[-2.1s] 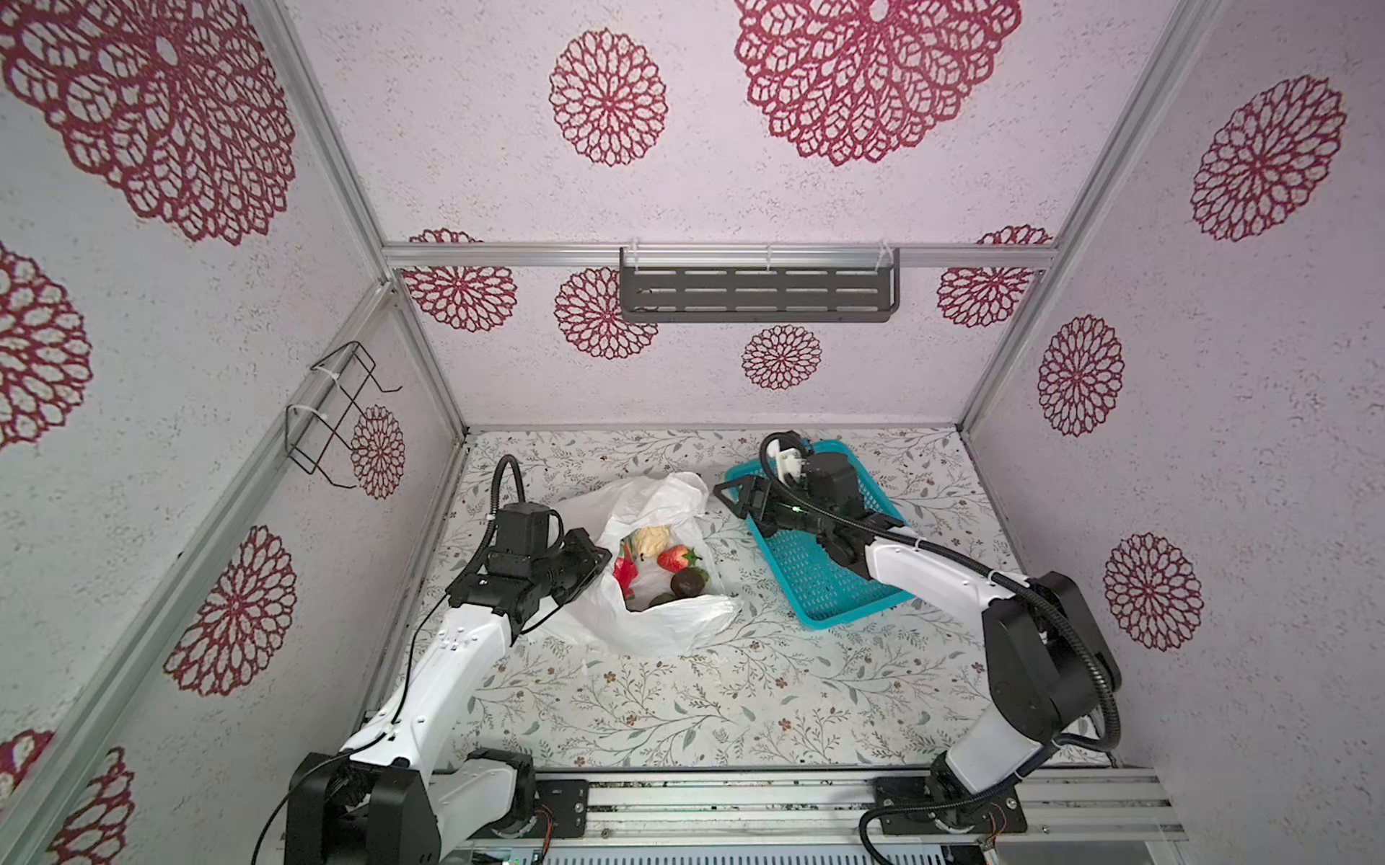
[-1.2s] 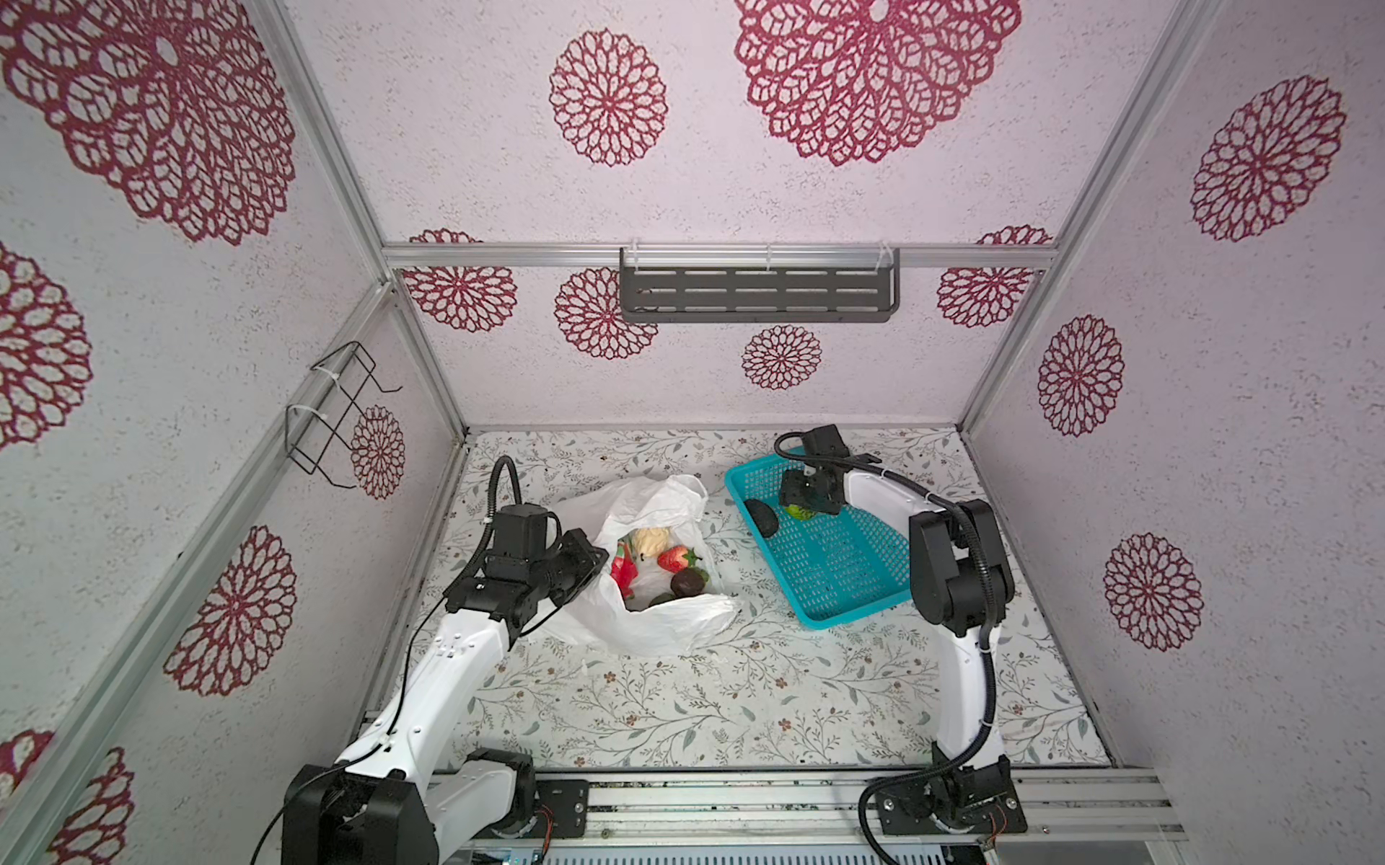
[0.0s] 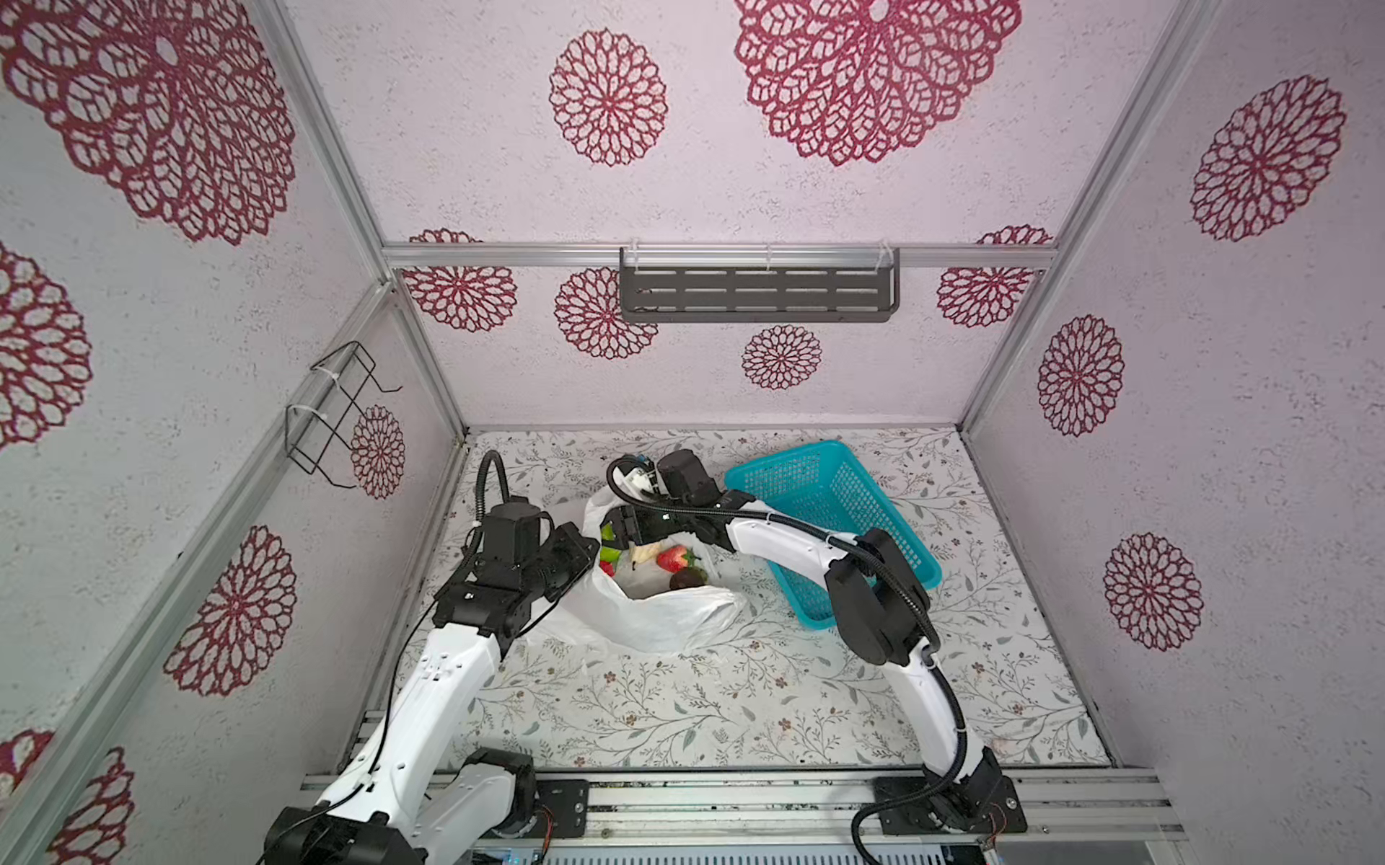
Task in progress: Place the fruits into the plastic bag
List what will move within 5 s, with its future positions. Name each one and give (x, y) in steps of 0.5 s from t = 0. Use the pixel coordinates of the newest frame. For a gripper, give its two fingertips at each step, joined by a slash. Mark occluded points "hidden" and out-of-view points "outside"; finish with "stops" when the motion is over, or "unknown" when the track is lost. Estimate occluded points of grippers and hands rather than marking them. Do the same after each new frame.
dark avocado: hidden hidden (762, 517) (762, 516) (764, 509) (747, 506) (649, 547) (621, 530) stops
robot's right gripper: (586, 539)/(608, 535) (619, 529)/(639, 532) (744, 459)/(784, 466) (757, 519)/(793, 525) (754, 516)/(773, 520) (757, 485)/(775, 486) (642, 576)/(656, 569) (604, 522)/(638, 511) (666, 531)/(706, 511) (711, 584)/(743, 559) (709, 602)/(733, 588)

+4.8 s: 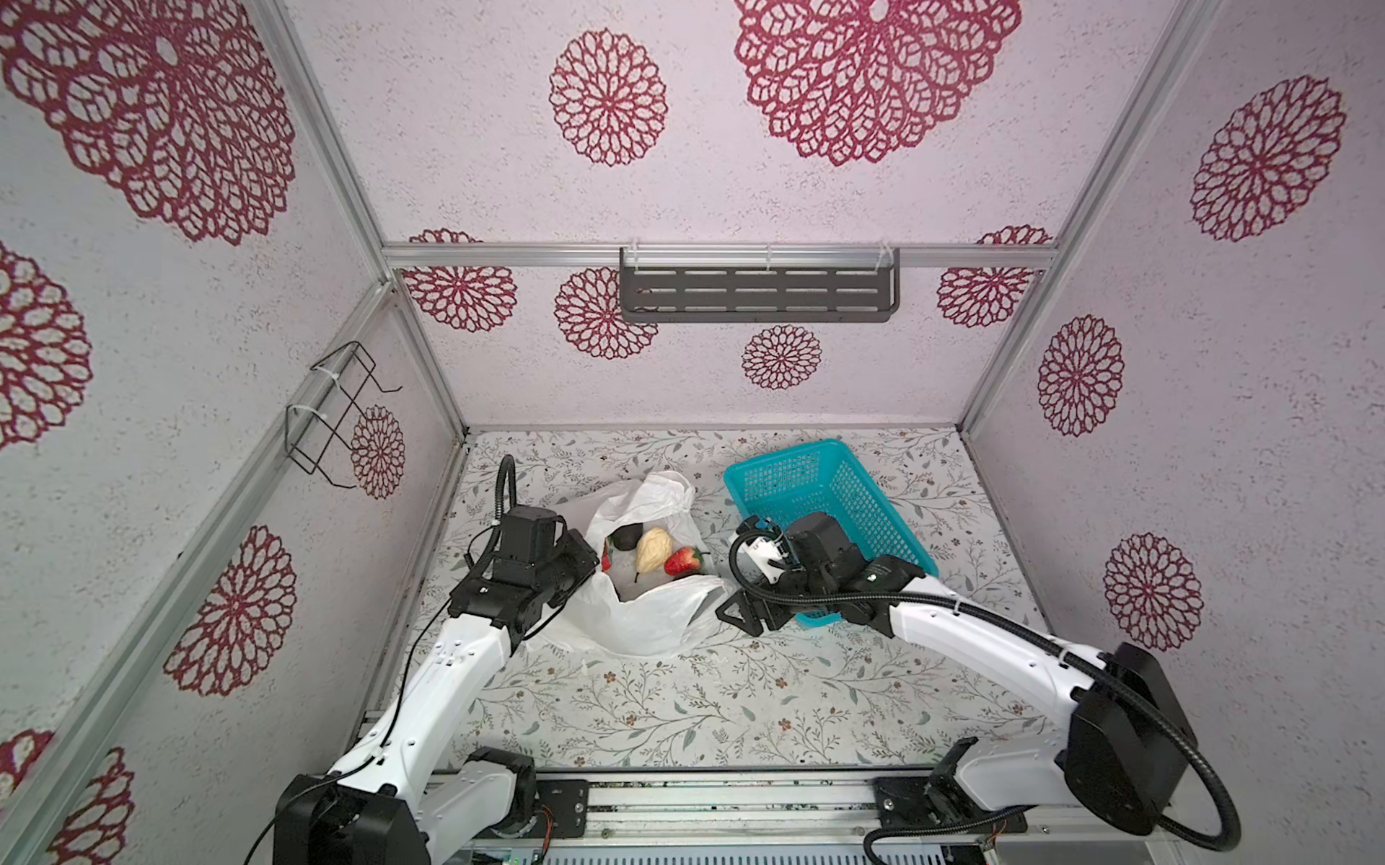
white plastic bag: (636, 569) (632, 567) (597, 567) (580, 567) (584, 555) (612, 520) (679, 500) (688, 522) (687, 539) stops
pale yellow fruit: (654, 549) (654, 549) hidden hidden hidden hidden hidden hidden (660, 484) stops
red strawberry: (684, 562) (682, 560) hidden hidden hidden (628, 463) (686, 446) hidden hidden hidden hidden
robot's left gripper: (592, 554)/(593, 553) (592, 554)/(593, 553) (590, 555)/(591, 554) (573, 547)/(574, 546) (578, 521)/(579, 521) (588, 454)/(589, 453) (600, 466)/(600, 465) (617, 537)/(618, 536) (617, 532)/(617, 531) (547, 496)/(570, 466) (563, 476)/(593, 452)
robot's right gripper: (719, 614)/(747, 594) (711, 578)/(712, 577) (644, 515)/(645, 514) (602, 511)/(603, 509) (603, 455)/(604, 453) (661, 405)/(663, 403) (724, 374)/(726, 372) (743, 500)/(745, 499) (760, 479)/(762, 479) (772, 469)/(774, 468) (771, 475)/(772, 475)

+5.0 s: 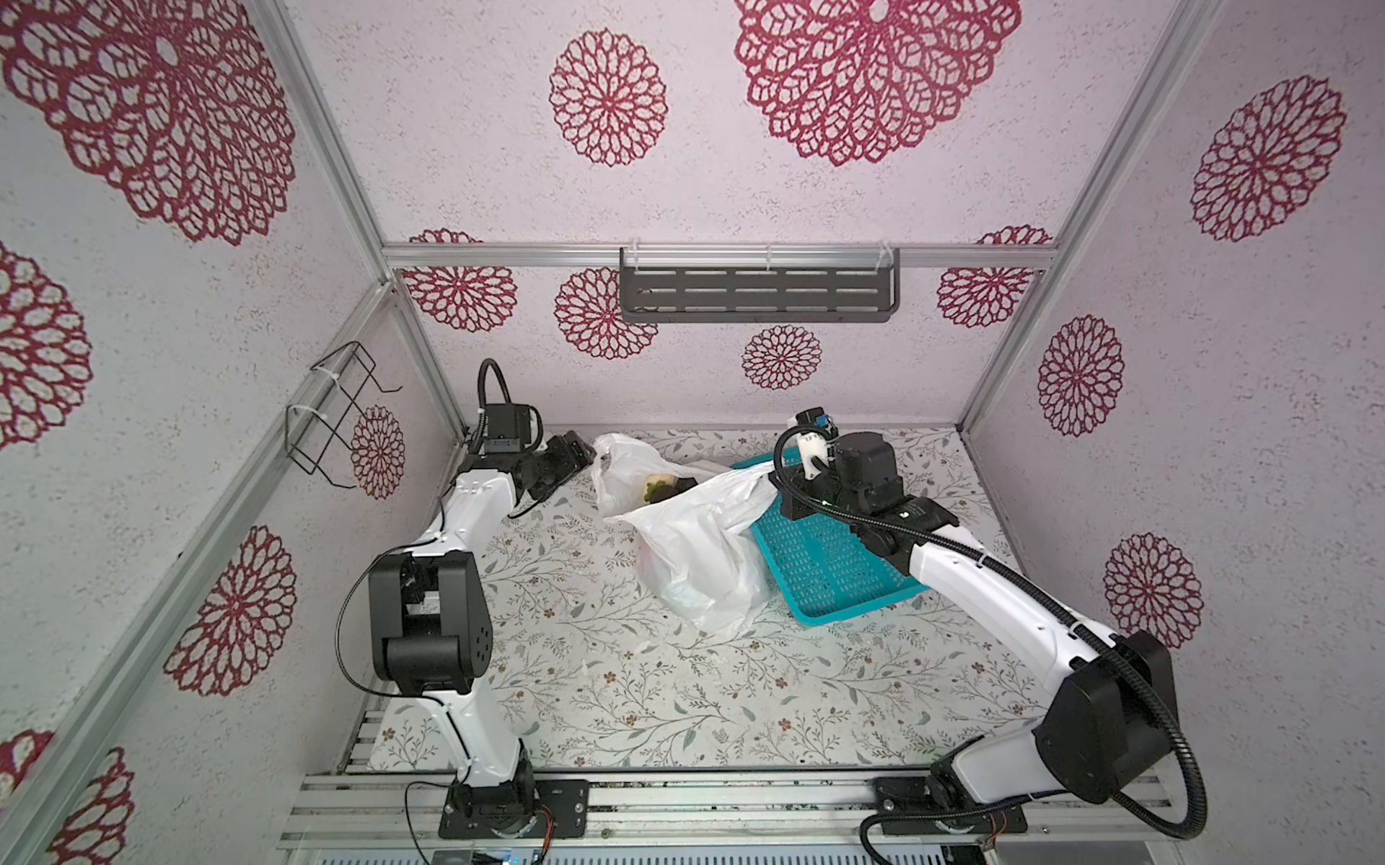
white plastic bag: (692, 534) (692, 534) (692, 530) (691, 489) (705, 531) stops
robot's left gripper: (563, 476)/(593, 452) (579, 476)/(611, 456) (599, 447)/(600, 447) (634, 348)/(635, 348) (697, 450)/(698, 449) (735, 533)/(736, 533) (658, 458)/(701, 459) (469, 513)/(524, 475) (415, 614)/(466, 577) (444, 572)/(494, 542) (460, 558)/(511, 536)
robot's right gripper: (771, 475)/(772, 475) (771, 478)/(773, 478) (771, 479)/(772, 478) (789, 435)/(790, 434) (775, 451)/(777, 450) (776, 469)/(777, 469) (782, 466)/(813, 469) (821, 498)/(868, 502) (903, 558)/(965, 573) (914, 538)/(973, 555) (903, 529)/(961, 537)

